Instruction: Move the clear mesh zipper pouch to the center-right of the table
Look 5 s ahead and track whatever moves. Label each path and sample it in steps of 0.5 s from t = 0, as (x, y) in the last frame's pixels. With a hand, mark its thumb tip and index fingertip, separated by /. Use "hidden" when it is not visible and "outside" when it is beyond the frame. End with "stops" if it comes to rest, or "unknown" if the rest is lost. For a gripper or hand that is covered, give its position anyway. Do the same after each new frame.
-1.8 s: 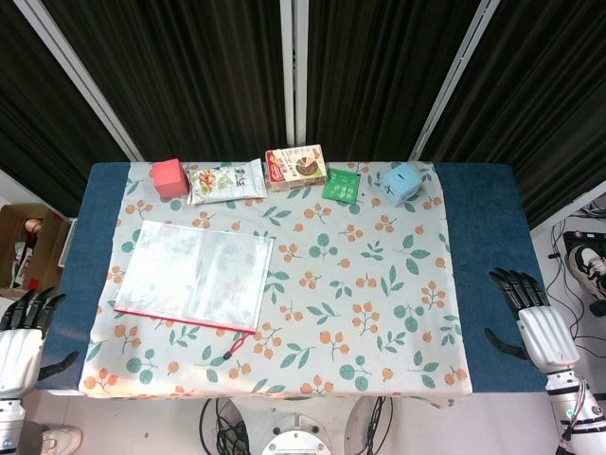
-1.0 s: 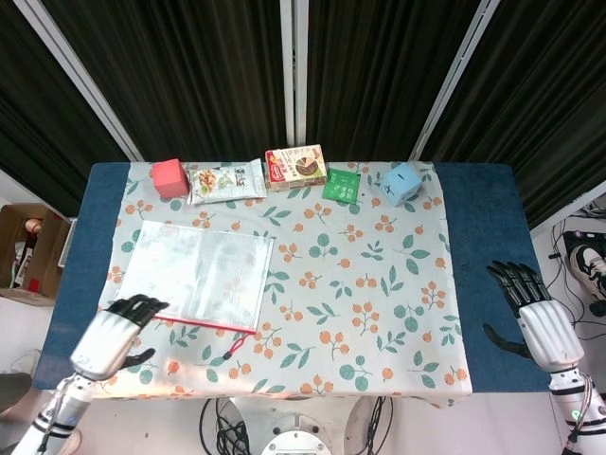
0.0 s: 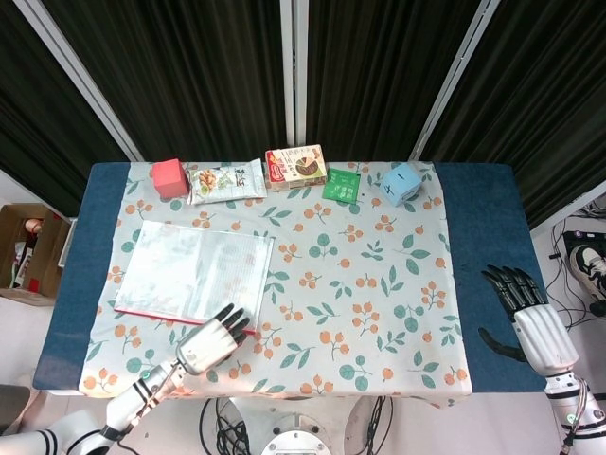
clear mesh zipper pouch: (197, 275) (197, 275) (197, 275) (197, 275) (197, 275) (198, 276) (210, 278) (227, 284) (229, 290) (222, 293) (218, 294)
left robot hand: (237, 348)/(247, 335) (243, 351)/(259, 338) (246, 350)/(261, 337) (245, 351)/(260, 337) (242, 354)/(257, 338) (249, 348)/(257, 333) (261, 329)/(261, 318) (267, 306)/(264, 300) (258, 293)/(254, 287) (243, 286)/(238, 281) (237, 282)/(232, 278)
right robot hand: (479, 328)/(481, 271) (484, 330)/(488, 273) (489, 330)/(493, 273) (490, 330)/(496, 273) (490, 331)/(496, 274) (474, 326)/(473, 270) (436, 322)/(424, 262) (389, 309)/(363, 251) (347, 302)/(319, 254) (310, 304)/(283, 263) (280, 301)/(253, 265)

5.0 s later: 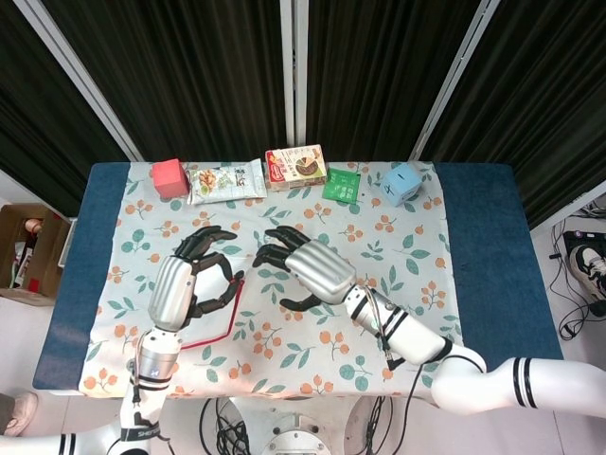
clear mesh zipper pouch: (218, 294) (218, 294) (219, 293) (220, 292) (228, 285) (255, 269) (277, 259) (287, 259) (290, 259) (294, 257) (300, 253)
left robot hand: (237, 282)/(232, 278) (237, 282)/(232, 278) (236, 282)/(230, 278) (234, 282)/(229, 279) (234, 282)/(227, 279) (236, 285)/(230, 281) (237, 284)/(231, 279) (240, 283)/(235, 277) (240, 283)/(236, 277) (229, 286)/(225, 280) (212, 288)/(207, 282)
right robot hand: (280, 301)/(253, 265) (259, 299)/(239, 276) (255, 292)/(243, 277) (253, 285)/(248, 278) (261, 279)/(257, 273) (276, 267)/(275, 260) (278, 263)/(276, 258) (283, 261)/(281, 256) (290, 258)/(288, 252) (305, 249)/(303, 243) (332, 235)/(330, 228)

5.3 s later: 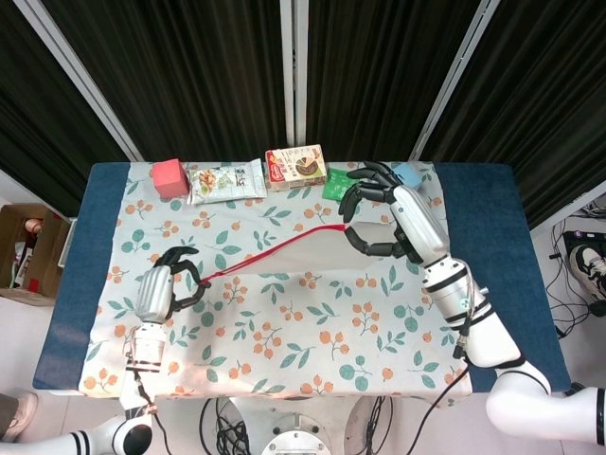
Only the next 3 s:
clear mesh zipper pouch: (305, 251) (295, 254) (288, 271) (300, 301) (320, 307) (330, 306) (332, 306)
left robot hand: (204, 287)/(199, 282) (195, 275)/(190, 270) (177, 264)/(166, 245) (158, 270)/(133, 221) (144, 273)/(116, 226) (133, 278)/(105, 230) (99, 307)/(83, 257)
right robot hand: (347, 229)/(346, 222) (336, 237)/(334, 229) (330, 261)/(327, 254) (345, 299)/(341, 292) (382, 321)/(377, 314) (409, 355)/(388, 303) (459, 321)/(452, 261)

